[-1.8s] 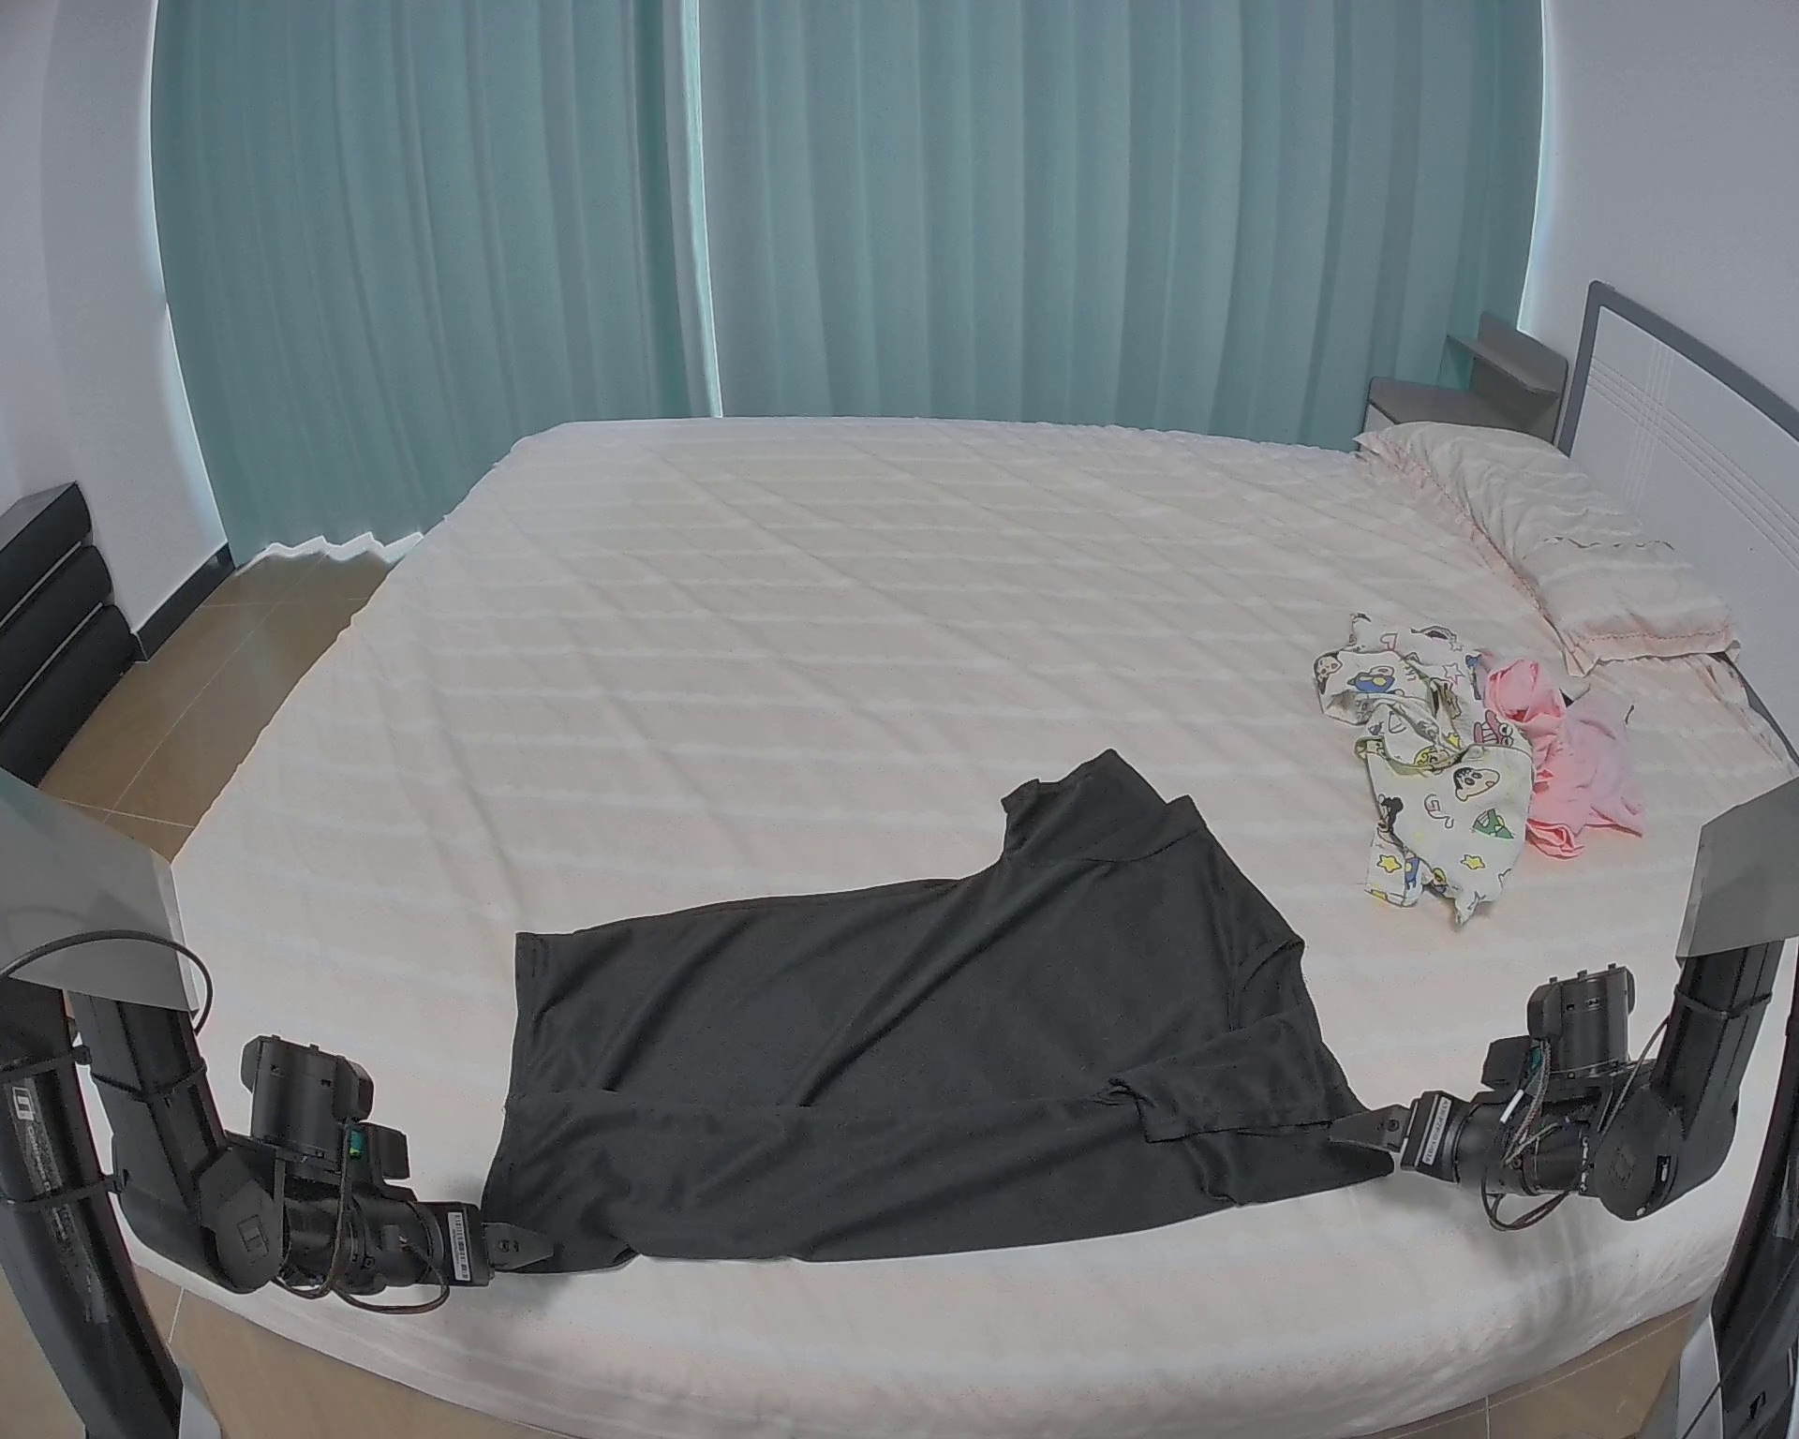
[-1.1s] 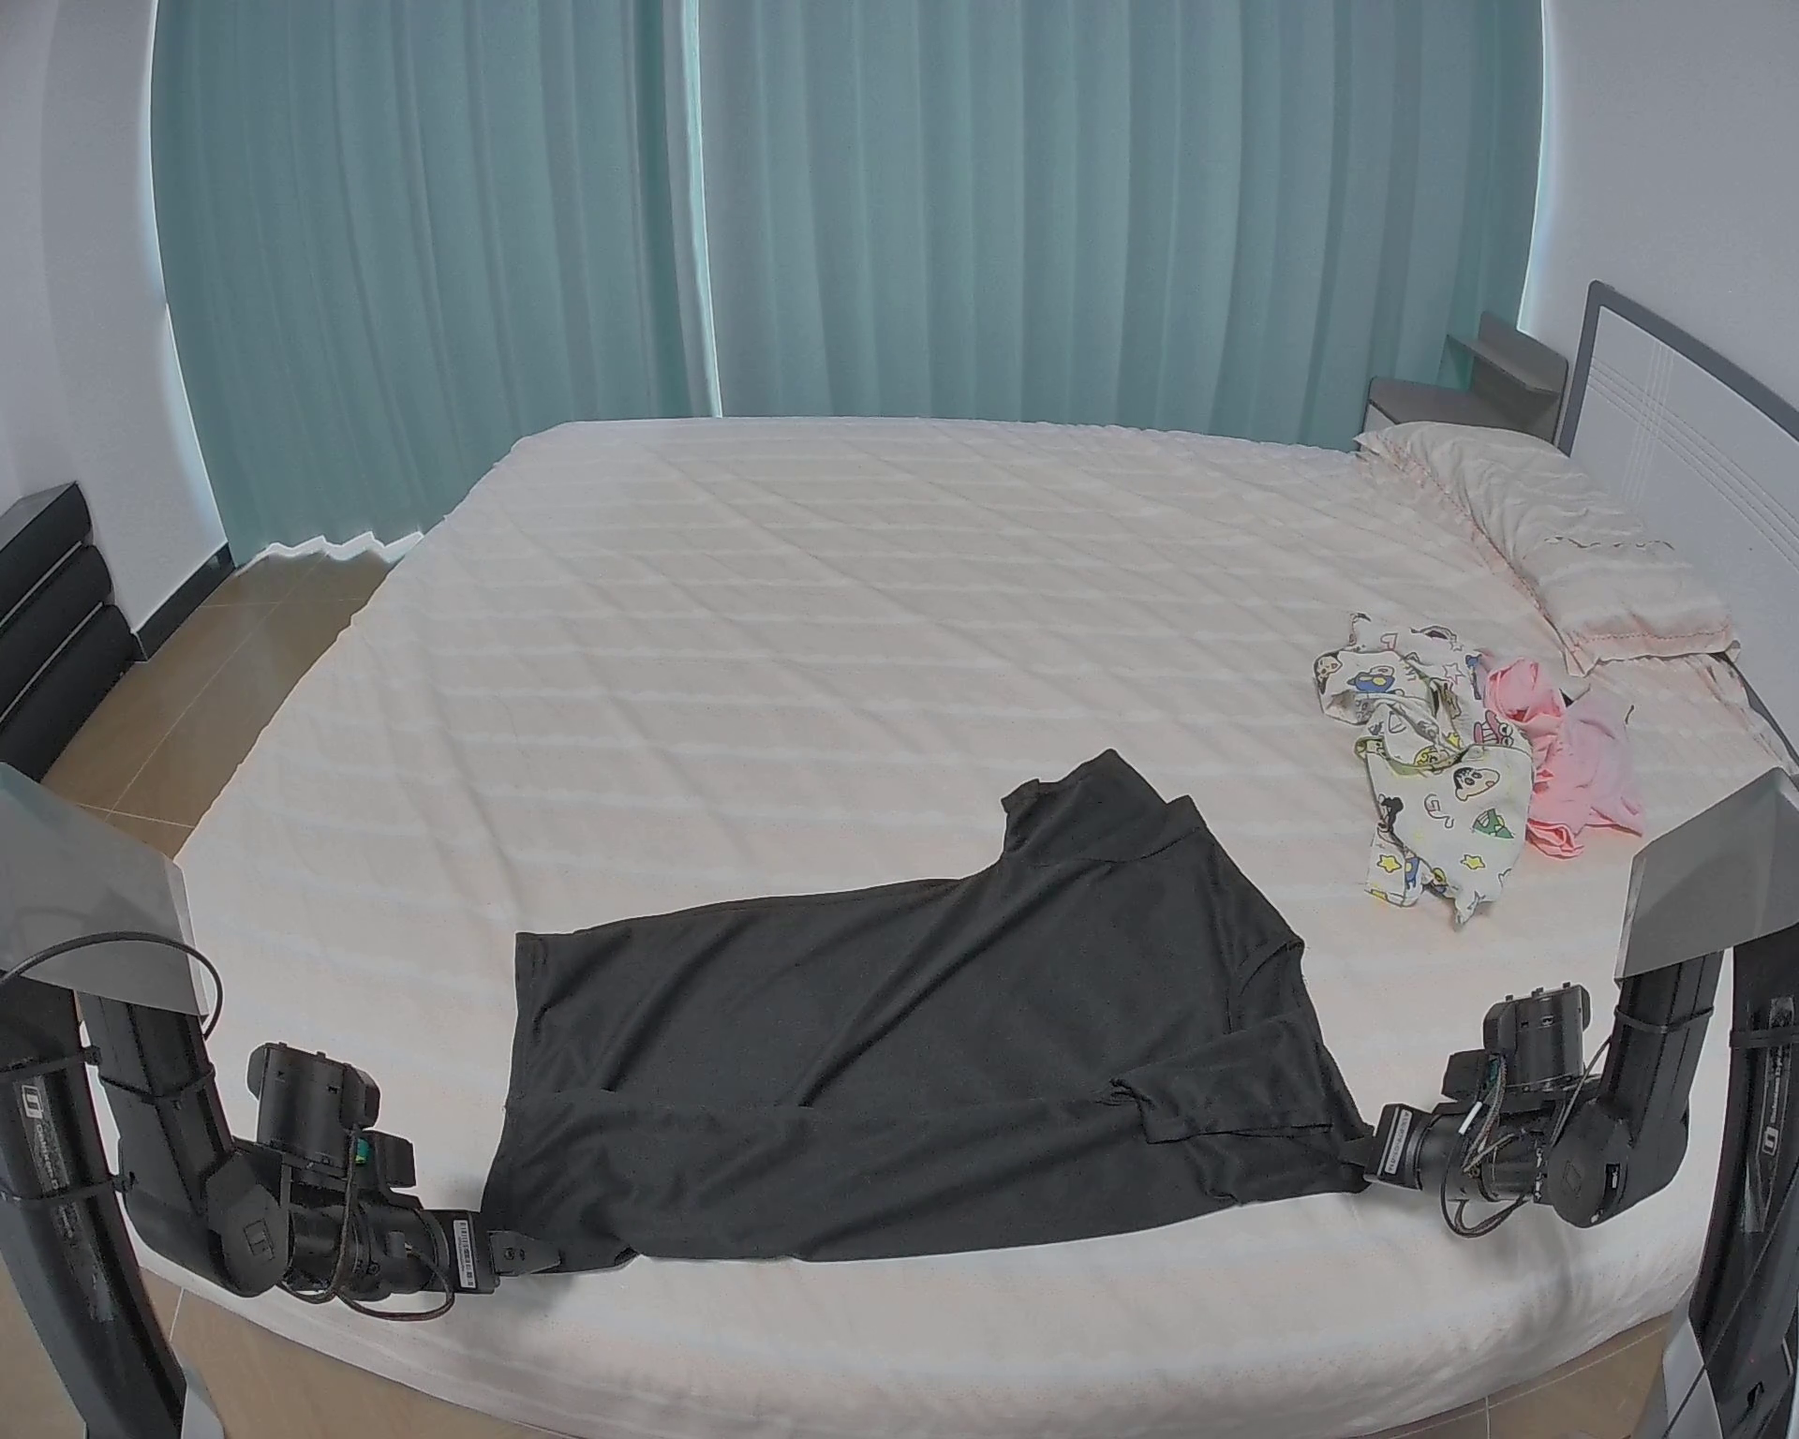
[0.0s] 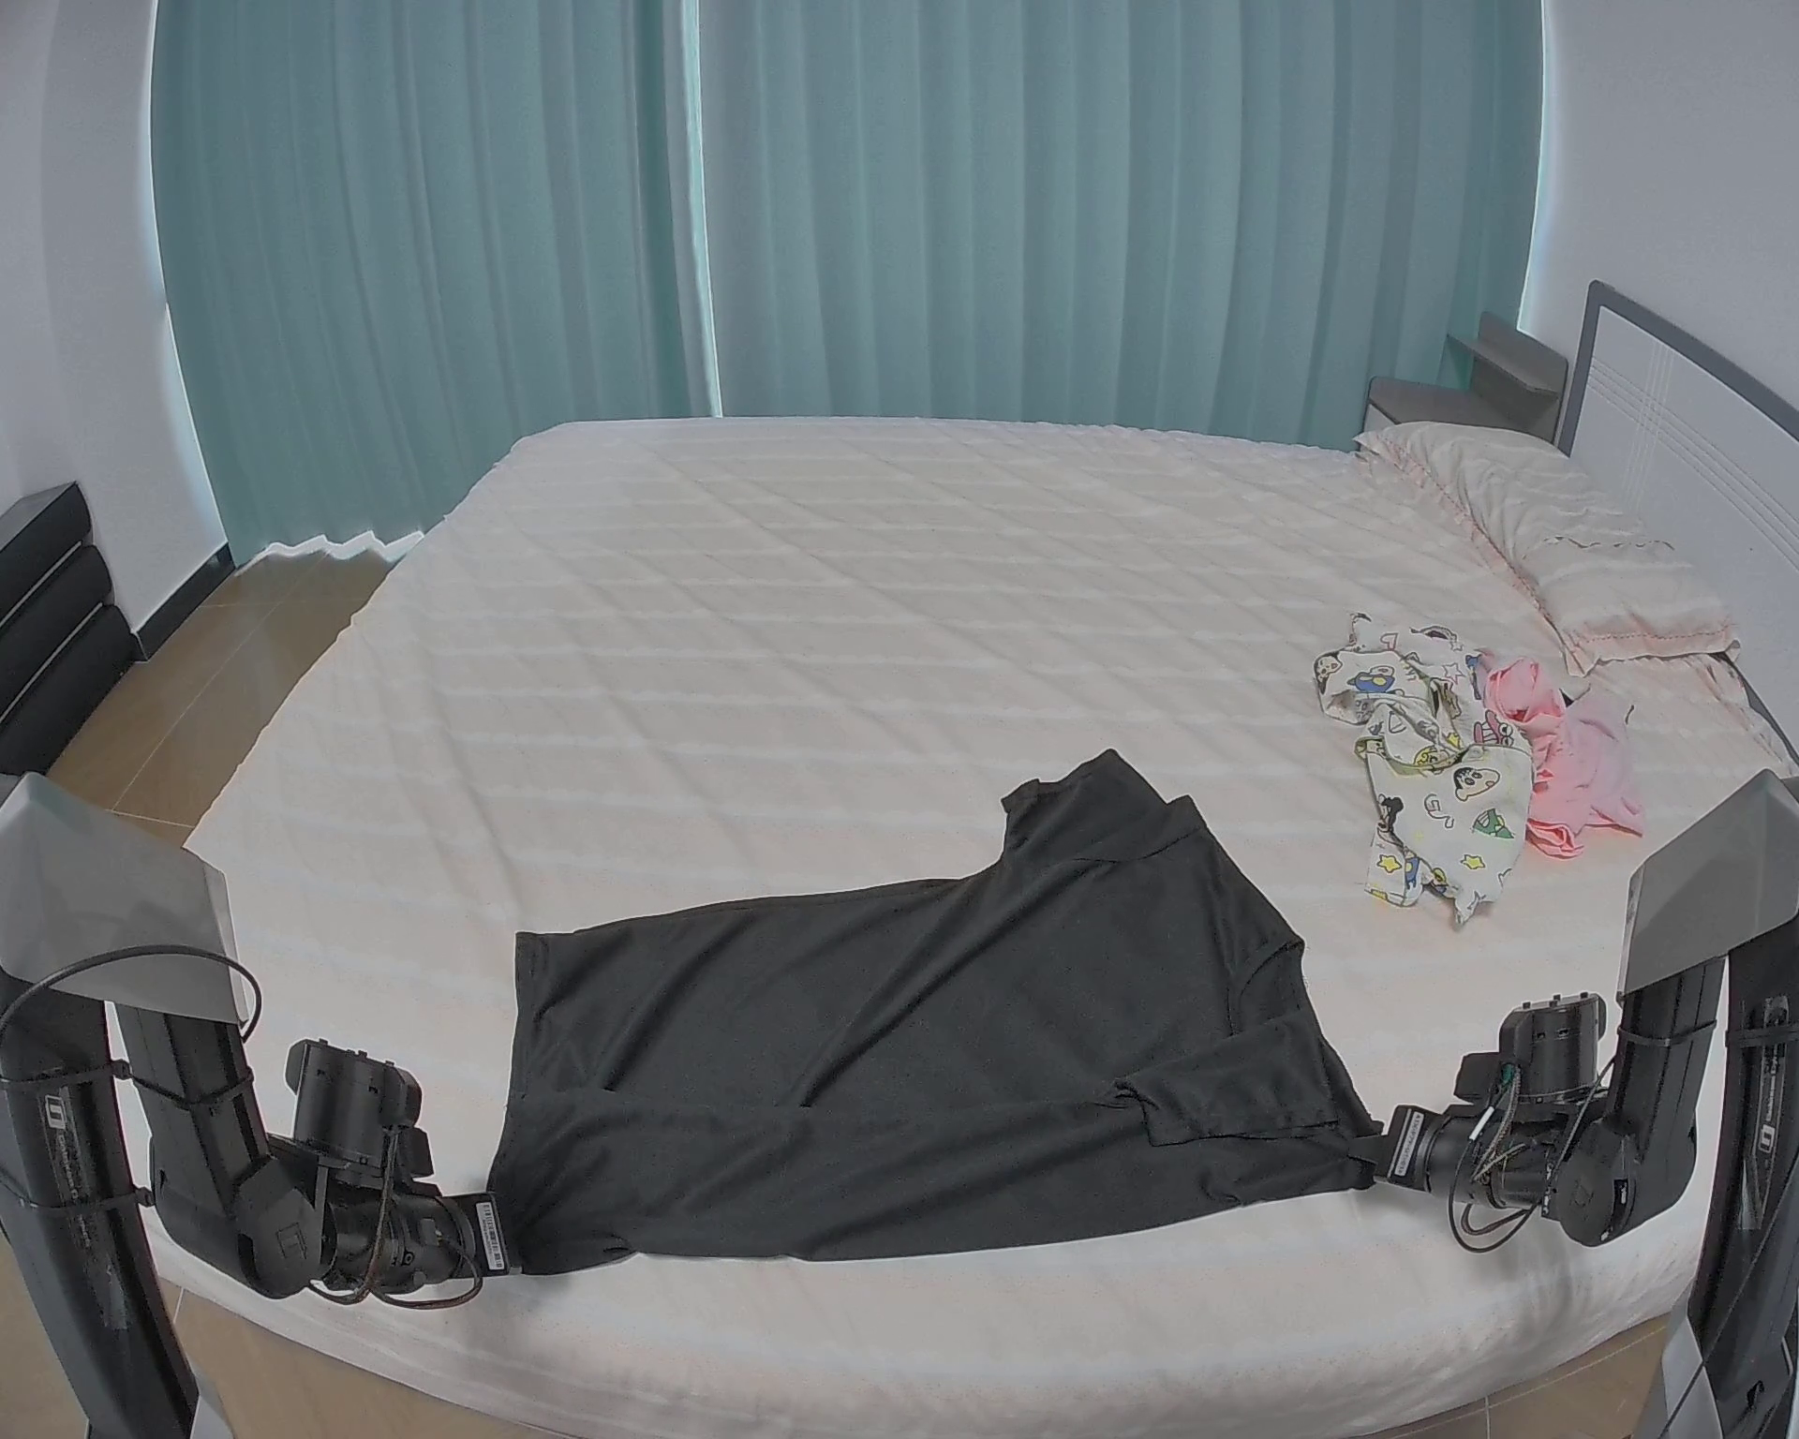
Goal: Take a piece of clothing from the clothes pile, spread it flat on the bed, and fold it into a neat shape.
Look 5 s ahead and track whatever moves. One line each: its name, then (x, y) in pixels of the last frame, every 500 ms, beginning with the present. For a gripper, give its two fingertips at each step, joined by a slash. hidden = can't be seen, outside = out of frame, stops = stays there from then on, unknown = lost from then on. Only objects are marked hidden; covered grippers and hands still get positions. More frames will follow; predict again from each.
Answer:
robot's left gripper: (501, 1241)/(508, 1240) (482, 1235)/(489, 1234) (451, 1251)/(520, 1248) (436, 1189)/(542, 1162) (499, 1090)/(596, 1046) (510, 1106)/(606, 1064) (555, 1119)/(567, 1114) (543, 1091)/(549, 1089) (533, 1087)/(539, 1084) (526, 1081)/(532, 1078) (513, 1086)/(519, 1083)
robot's right gripper: (1358, 1144)/(1362, 1145) (1378, 1131)/(1382, 1133) (1373, 1135)/(1377, 1137) (1348, 1106)/(1427, 1135) (1369, 1072)/(1445, 1106) (1366, 1071)/(1441, 1105) (1370, 1046)/(1445, 1079) (1315, 1022)/(1392, 1050) (1243, 1014)/(1325, 1032) (1258, 1029)/(1293, 1034) (1282, 994)/(1287, 995)

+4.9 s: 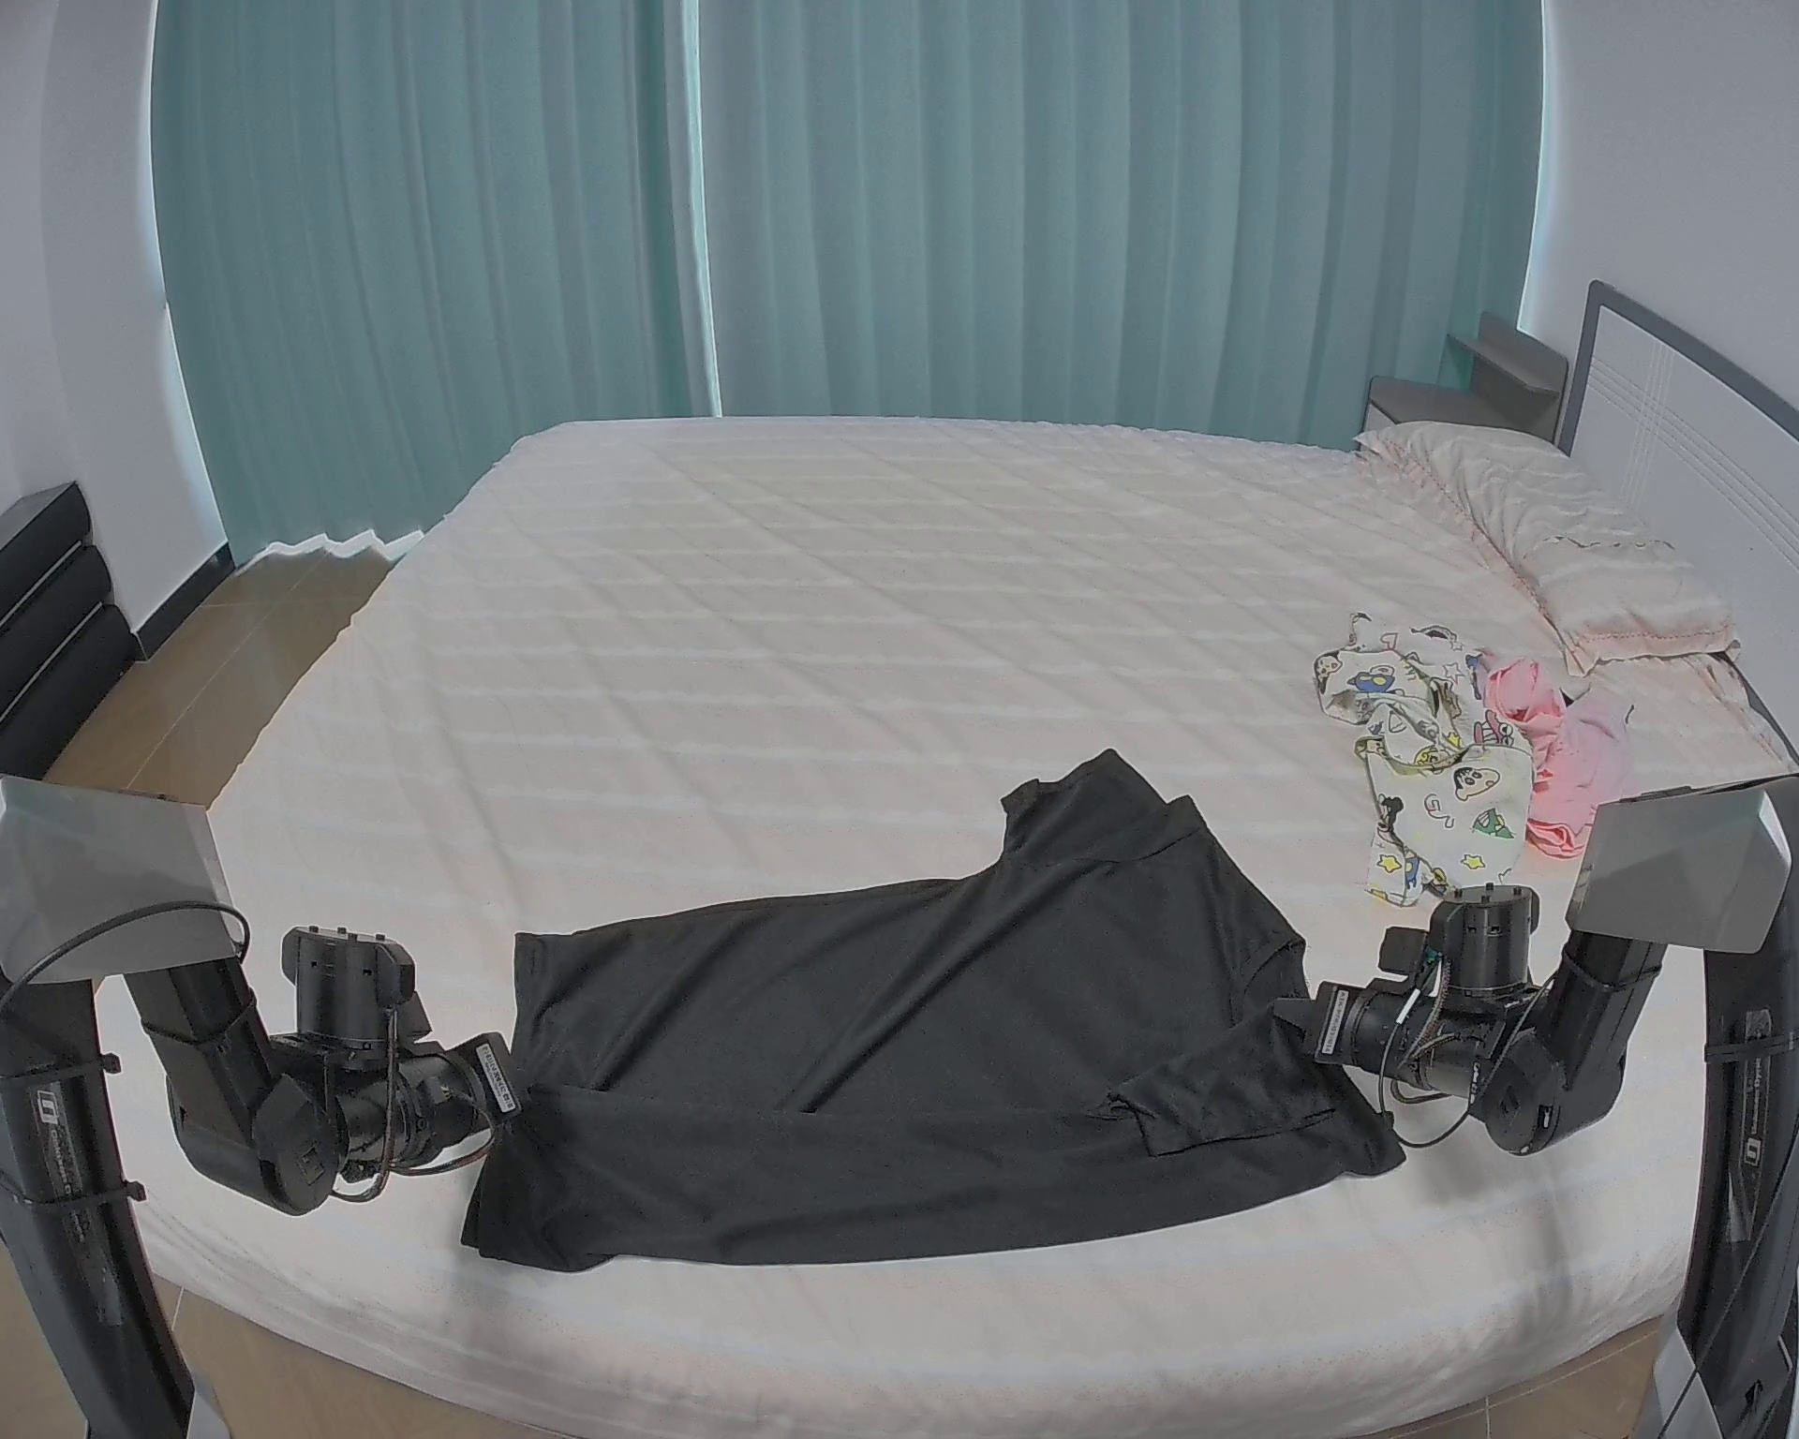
black T-shirt: (947, 1046) (945, 1044) (943, 1043) (942, 1047) (944, 1069) (944, 1087) (944, 1093) (939, 1092) stops
robot's left gripper: (515, 1082)/(521, 1079) (506, 1095)/(512, 1093) (500, 1102)/(525, 1092) (448, 1080)/(544, 1035) (428, 1089)/(515, 1027) (435, 1053)/(520, 990) (481, 1001)/(561, 942) (521, 957)/(531, 950) (492, 911)/(496, 908) (479, 918)/(483, 914) (477, 936)/(482, 932)
robot's right gripper: (1281, 1003)/(1285, 1004) (1285, 971)/(1290, 972) (1267, 982)/(1288, 986) (1272, 961)/(1348, 1000) (1317, 977)/(1384, 1035) (1306, 996)/(1375, 1053) (1300, 1004)/(1370, 1060) (1298, 1005)/(1369, 1059) (1266, 945)/(1342, 995) (1211, 846)/(1294, 886) (1149, 831)/(1236, 856)

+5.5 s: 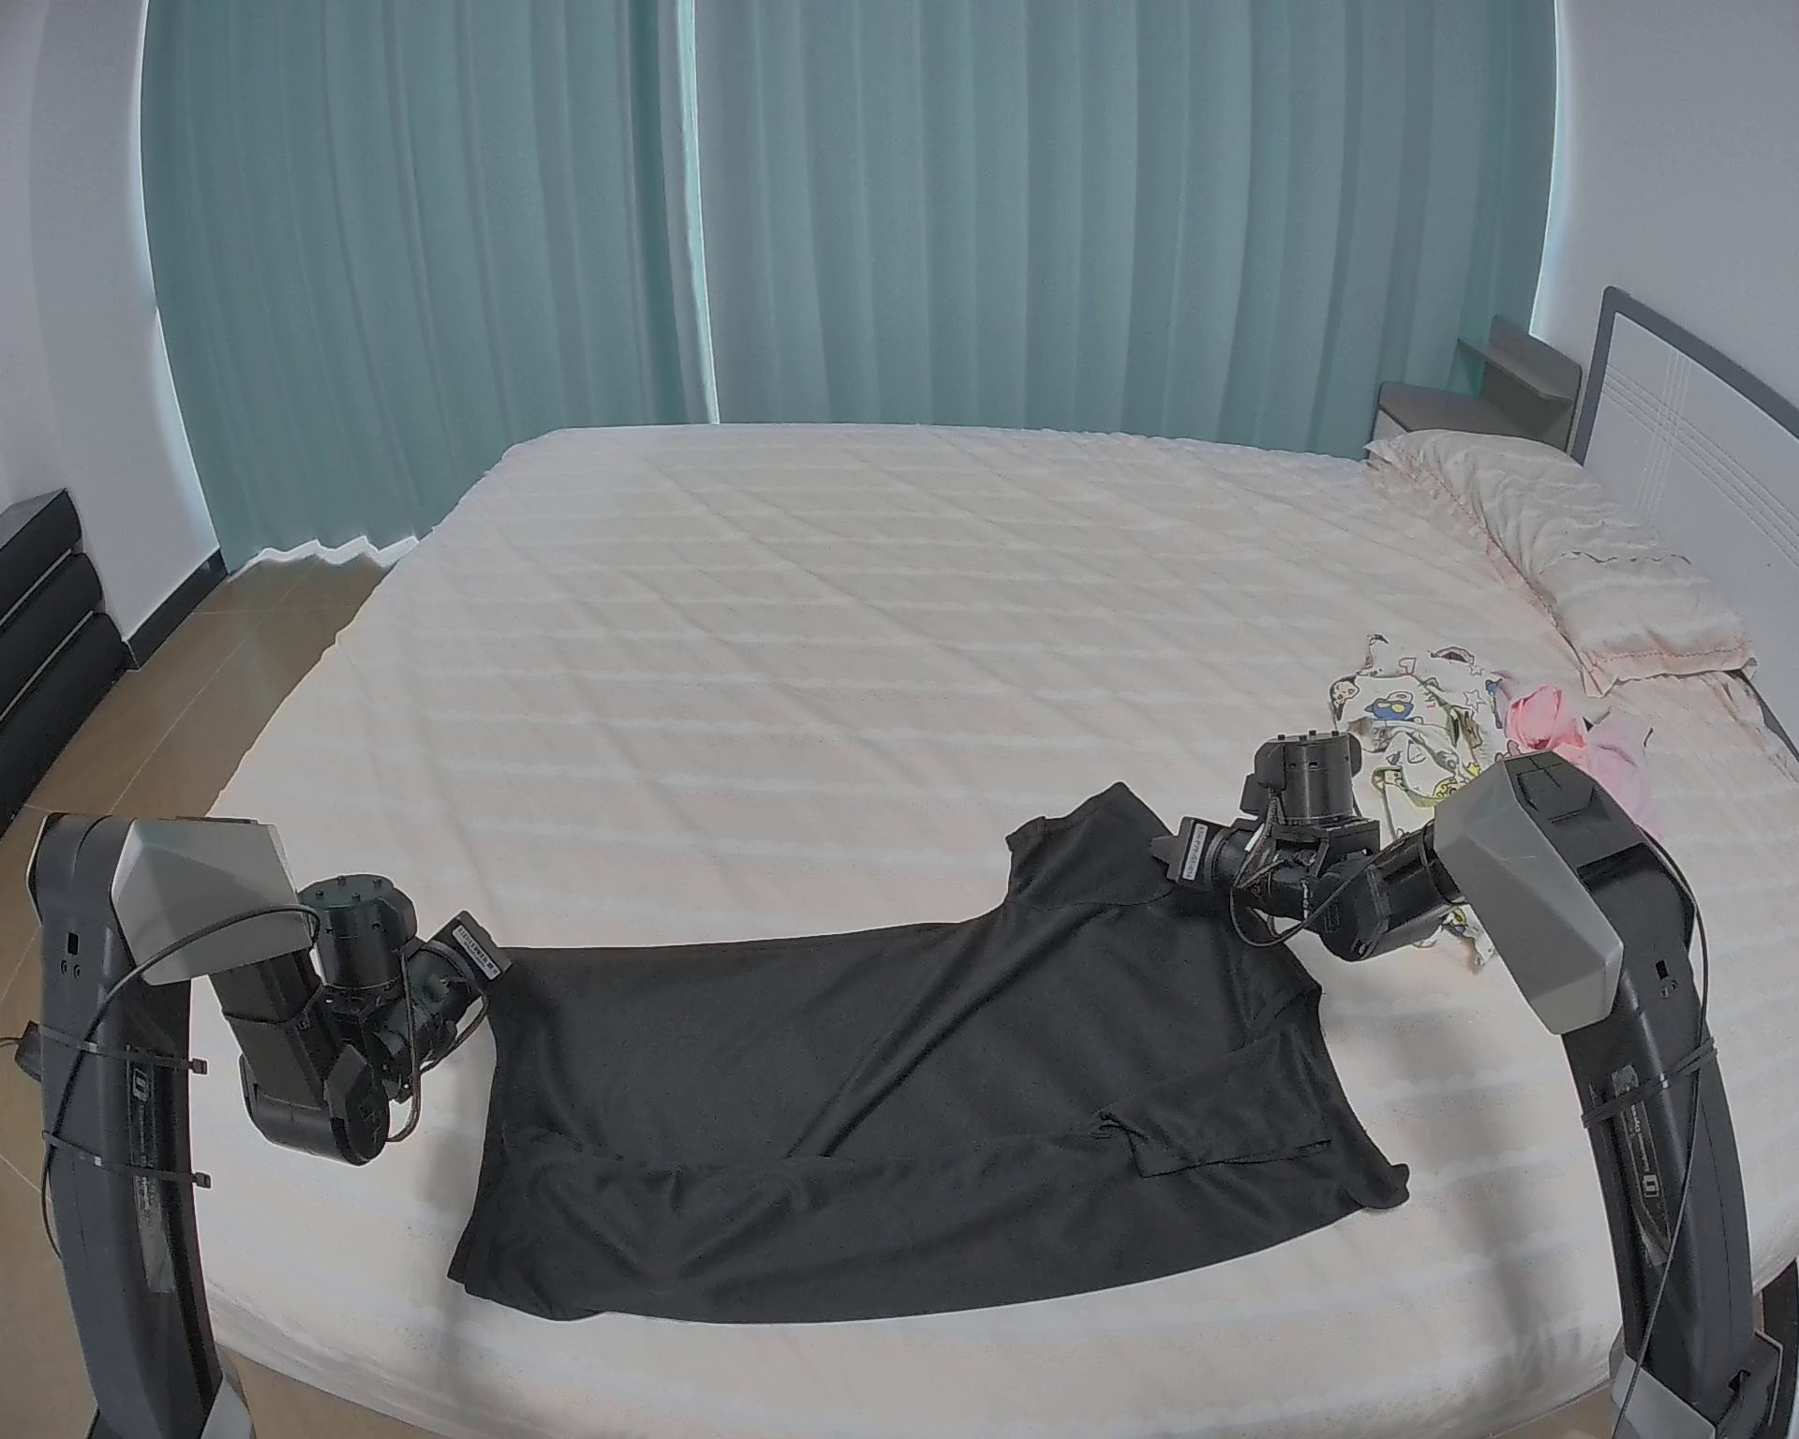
black T-shirt: (930, 1088) (924, 1080) (922, 1071) (921, 1075) (916, 1082) (919, 1110) (930, 1135) stops
robot's left gripper: (478, 939)/(482, 935) (460, 904)/(465, 901) (455, 900)/(459, 897) (452, 906)/(456, 902) (444, 898)/(449, 895) (434, 943)/(439, 940) (449, 1064)/(455, 1062) (417, 1130)/(508, 1109) (370, 1134)/(447, 1078) (388, 1135)/(436, 1045) (400, 1151)/(451, 1063)
robot's right gripper: (1160, 844)/(1197, 855) (1194, 826)/(1200, 828) (1212, 805)/(1218, 807) (1218, 821)/(1224, 823) (1245, 842)/(1251, 845) (1268, 898)/(1273, 899) (1288, 996)/(1294, 997) (1252, 1015)/(1338, 1016) (1256, 944)/(1343, 980) (1216, 975)/(1300, 1021) (1237, 1011)/(1273, 1030)

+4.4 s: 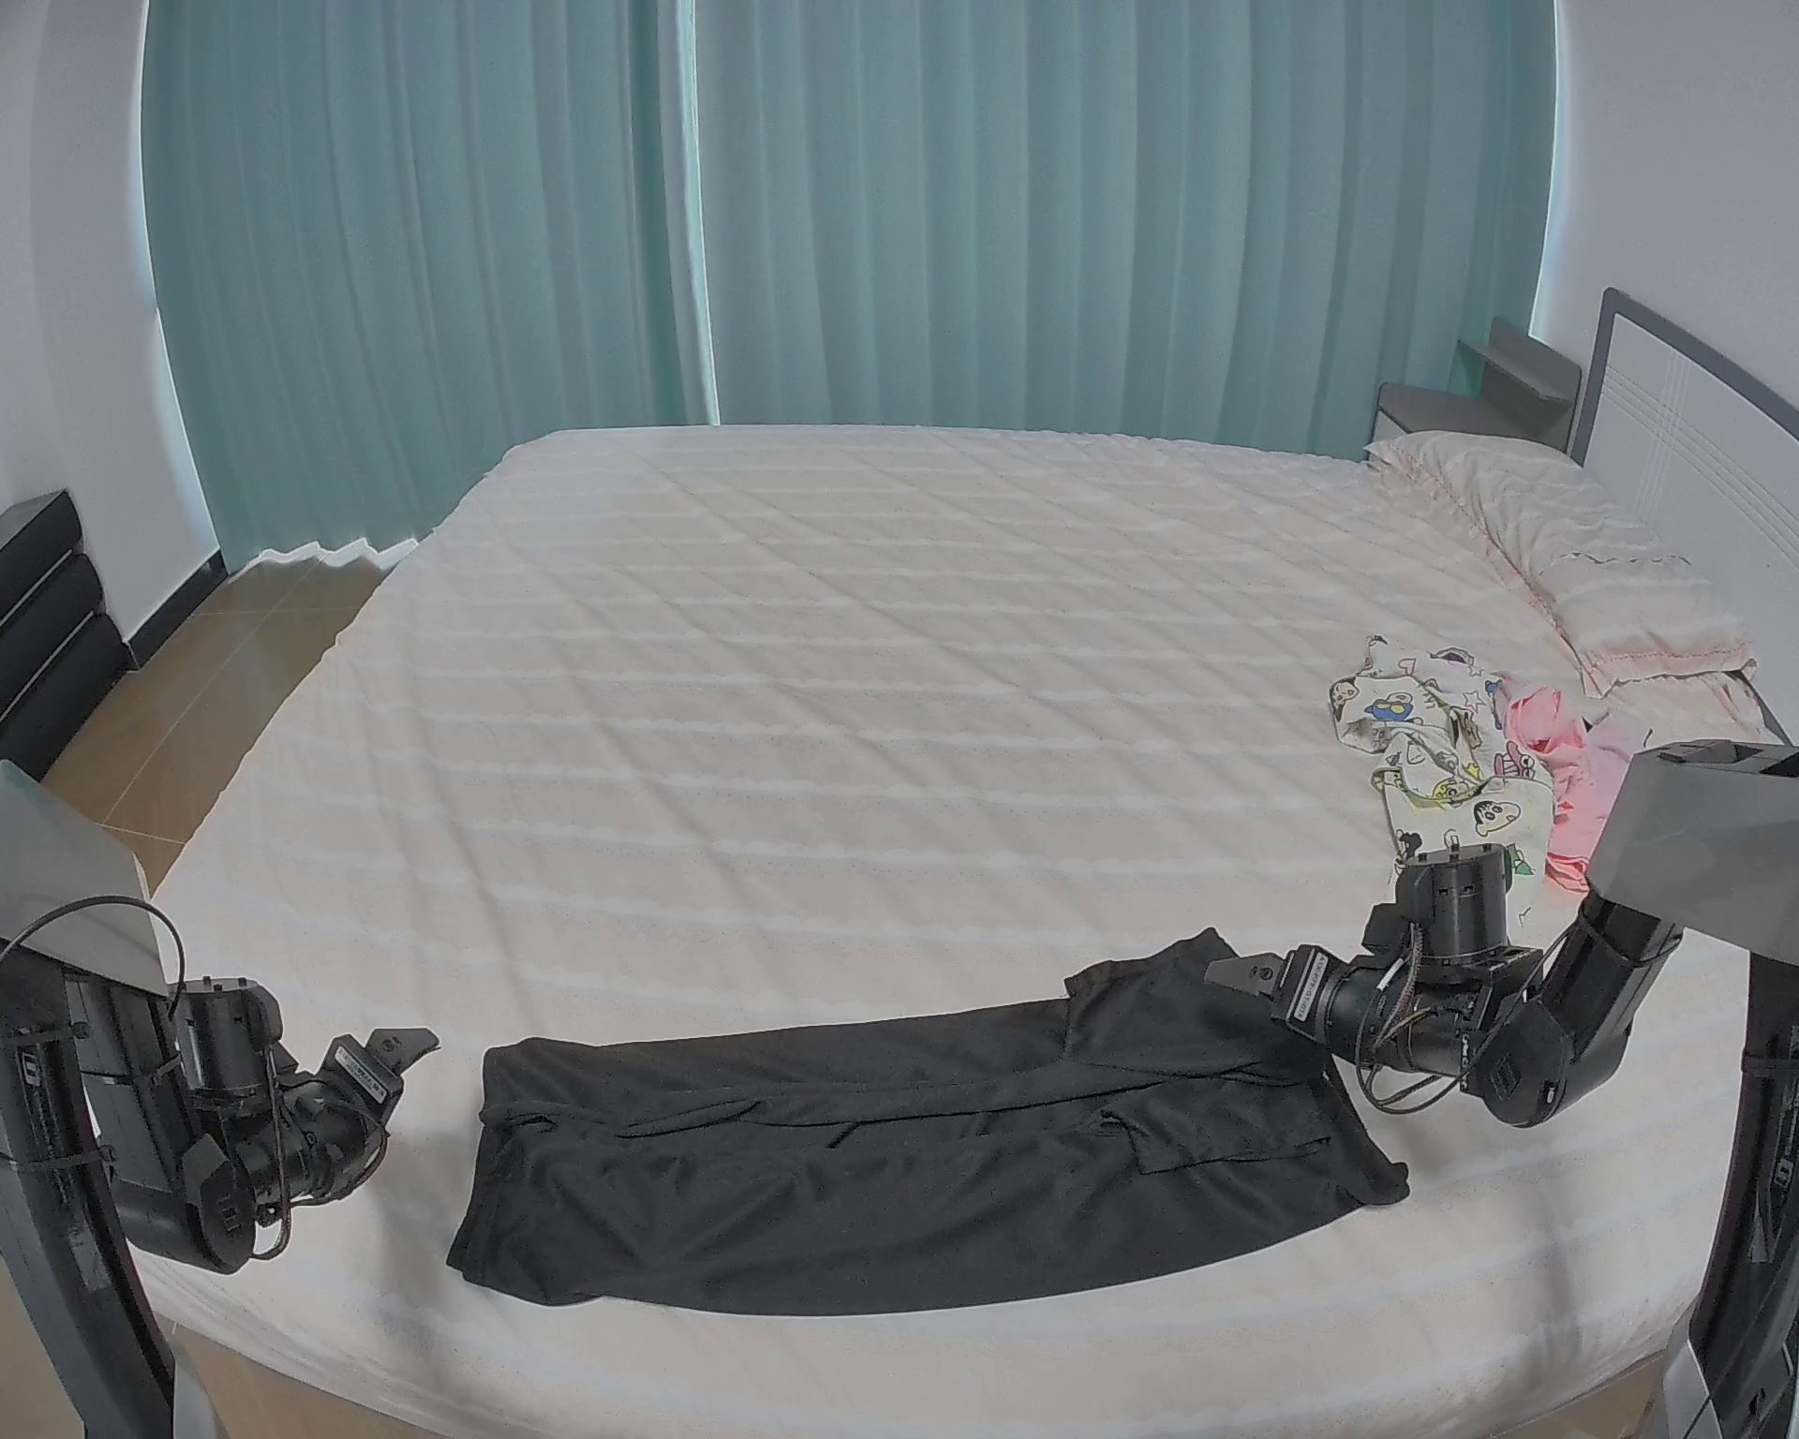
black T-shirt: (933, 1144) (933, 1145) (933, 1148) (930, 1155) (930, 1147) (928, 1121) (928, 1107) stops
robot's left gripper: (383, 1131)/(431, 1041) (400, 1149)/(451, 1061) (400, 1154)/(451, 1066) (399, 1153)/(451, 1066) (410, 1160)/(464, 1075) (427, 1197)/(488, 1116) (444, 1228)/(525, 1161) (472, 1210)/(486, 1200) (442, 1201)/(447, 1198) (412, 1233)/(494, 1172) (422, 1234)/(499, 1167)
robot's right gripper: (1214, 969)/(1299, 1016) (1219, 994)/(1287, 1031) (1279, 1048)/(1283, 1051) (1279, 1075)/(1309, 1086) (1267, 1017)/(1354, 1053) (1272, 1013)/(1359, 1049) (1273, 1012)/(1360, 1049) (1277, 1025)/(1365, 1060) (1281, 1027)/(1369, 1062) (1314, 1059)/(1402, 1094) (1332, 1122)/(1418, 1161)

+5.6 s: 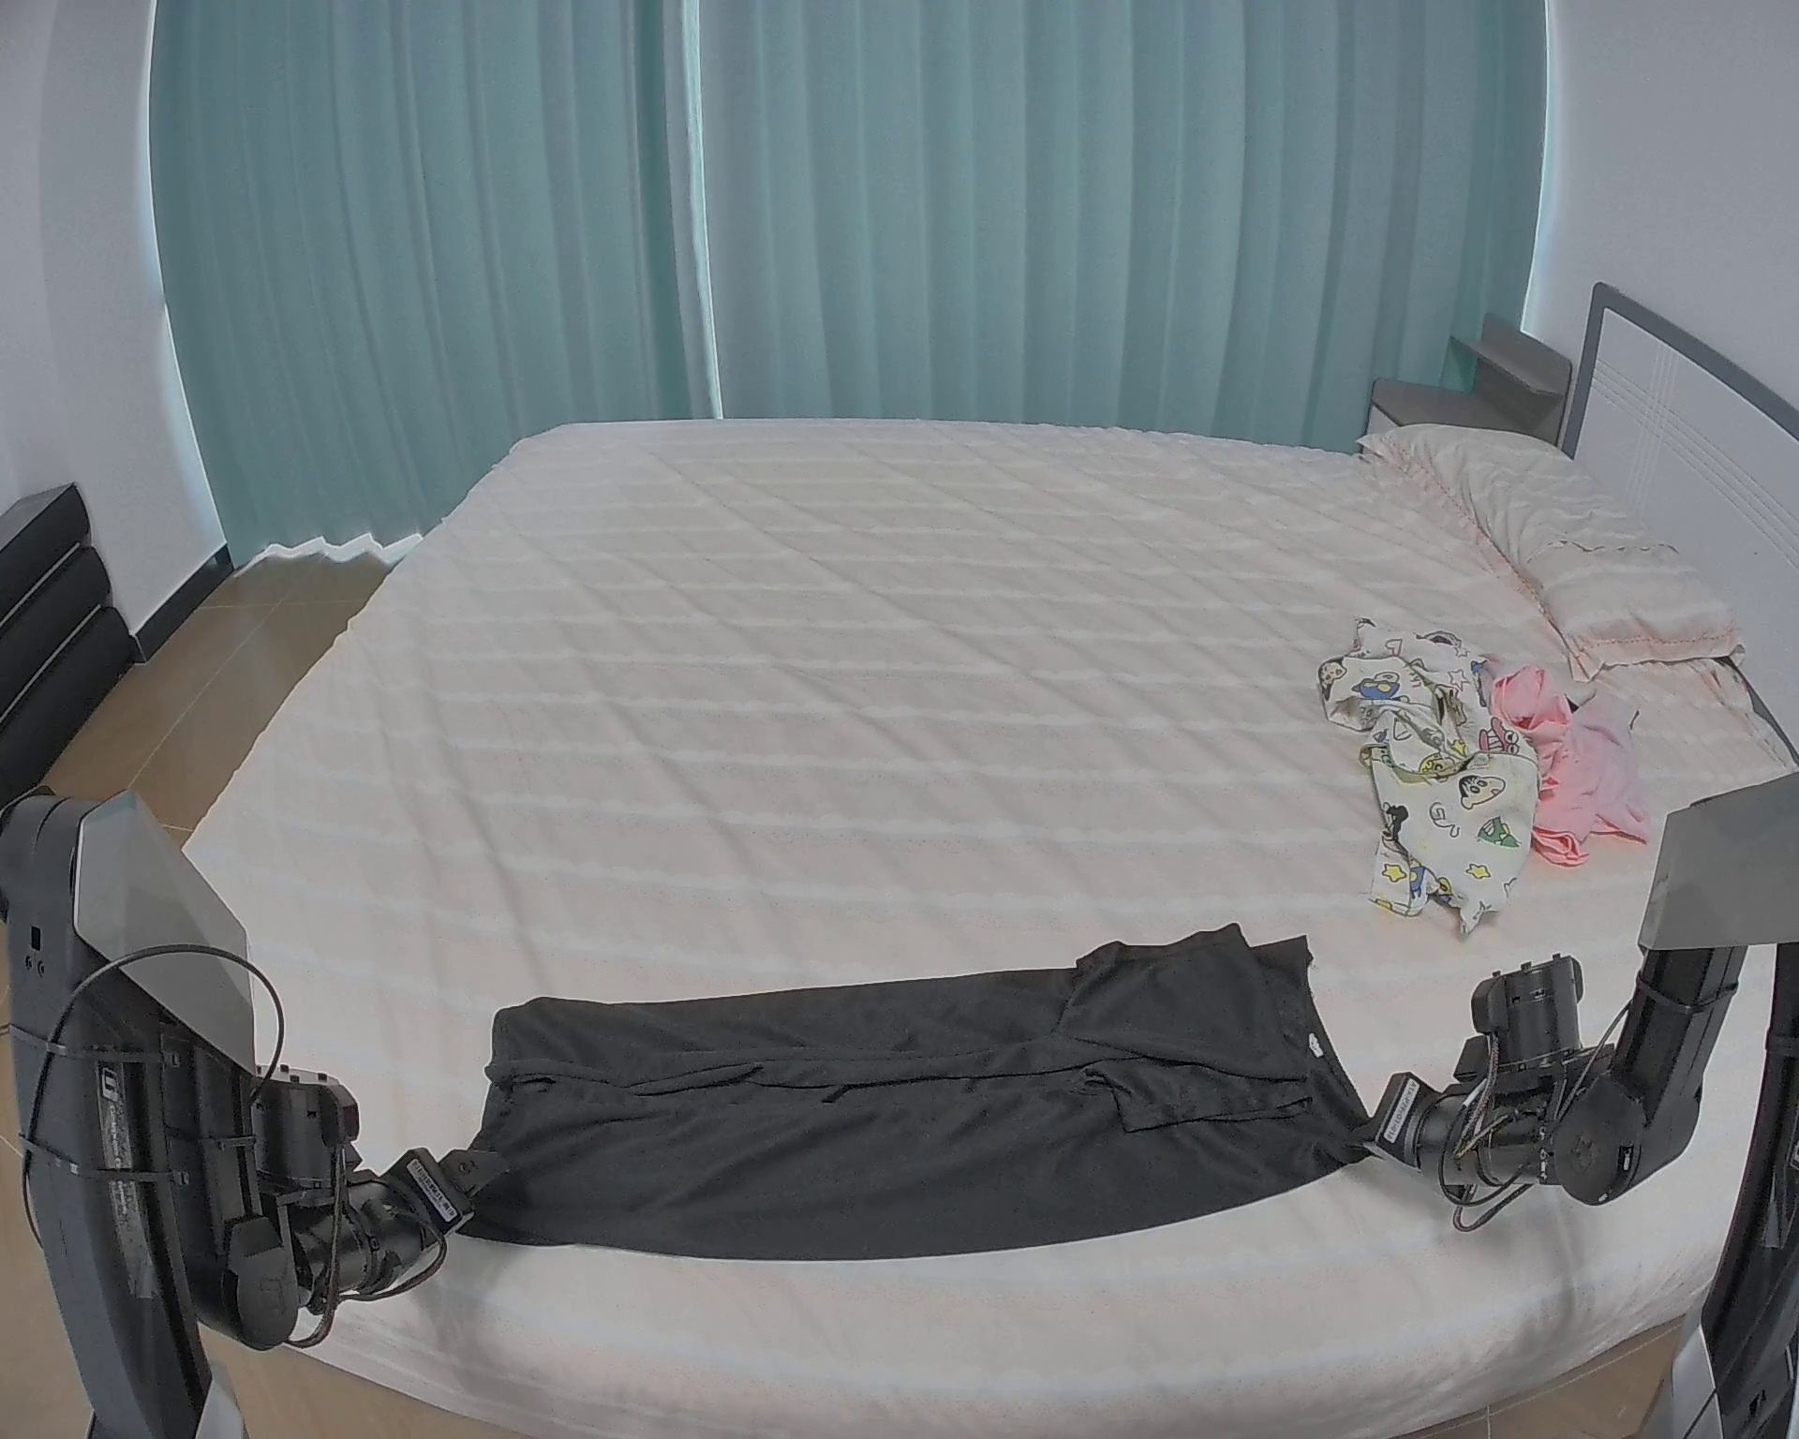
robot's left gripper: (422, 1234)/(500, 1167) (422, 1234)/(500, 1168) (402, 1199)/(474, 1127) (425, 1035)/(494, 963) (482, 1037)/(563, 992) (500, 1022)/(542, 999) (484, 982)/(488, 979) (475, 982)/(488, 975) (440, 993)/(515, 930) (546, 1041)/(627, 957) (605, 1094)/(693, 1015)
robot's right gripper: (1354, 1136)/(1361, 1141) (1380, 1138)/(1390, 1142) (1356, 1090)/(1442, 1138) (1363, 1063)/(1447, 1113) (1355, 1070)/(1440, 1120) (1353, 1075)/(1437, 1124) (1353, 1075)/(1437, 1124) (1352, 1075)/(1437, 1124) stops

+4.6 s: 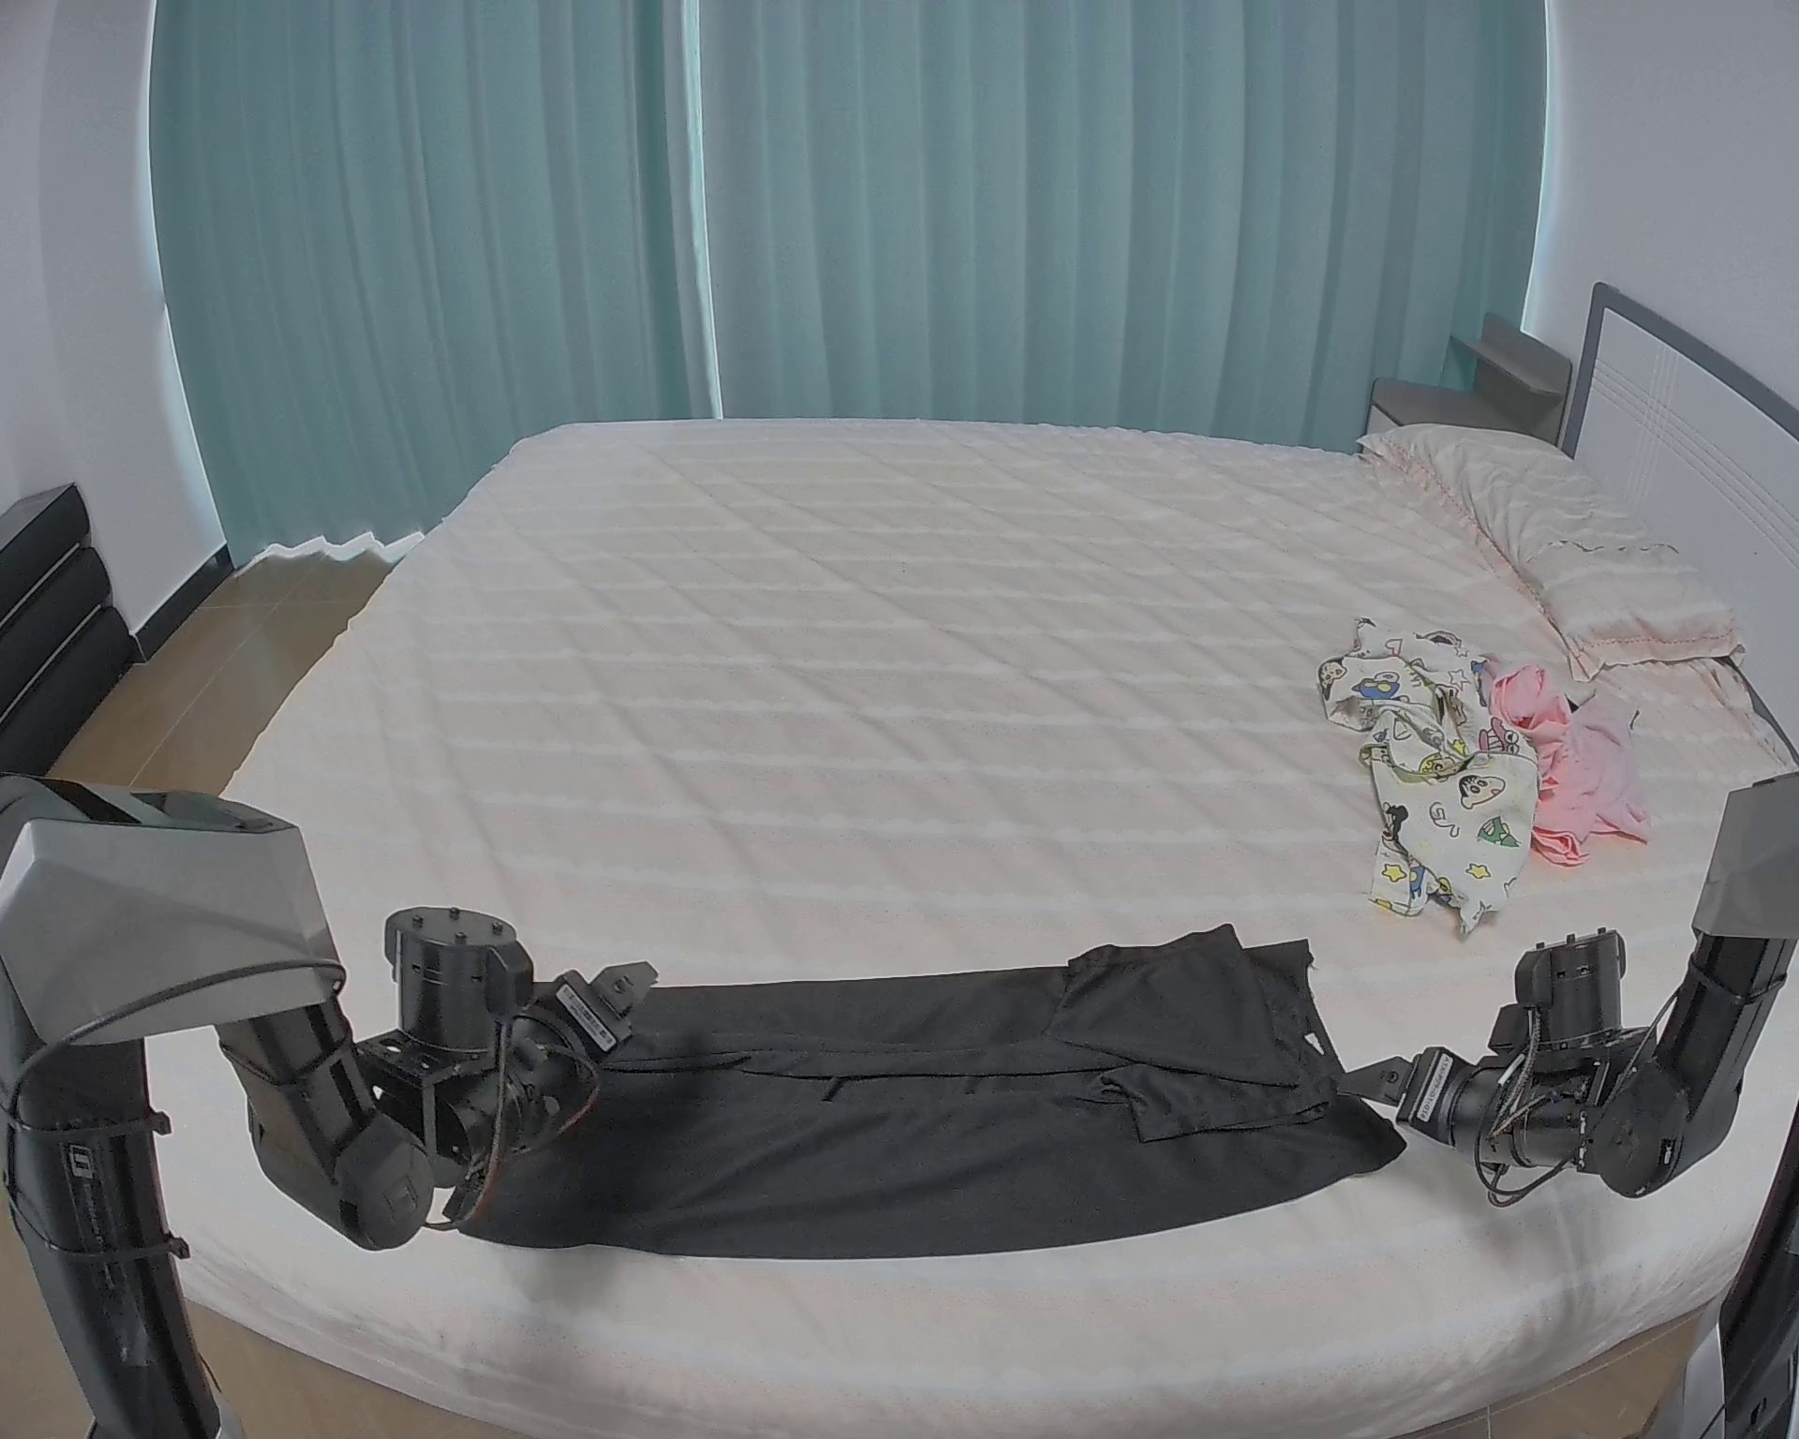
robot's left gripper: (561, 1056)/(646, 974) (607, 1096)/(695, 1018) (539, 1057)/(619, 974) (474, 1077)/(549, 996) (497, 1050)/(512, 1035) (478, 1048)/(483, 1044) stops
robot's right gripper: (1347, 1081)/(1432, 1129) (1345, 1088)/(1431, 1135) (1344, 1088)/(1430, 1135) (1344, 1088)/(1430, 1135) (1343, 1091)/(1430, 1138) (1345, 1081)/(1430, 1129) (1302, 1011)/(1375, 1085) (1242, 1005)/(1318, 1077) (1230, 995)/(1308, 1061) (1246, 986)/(1326, 1050) (1233, 974)/(1313, 1031)

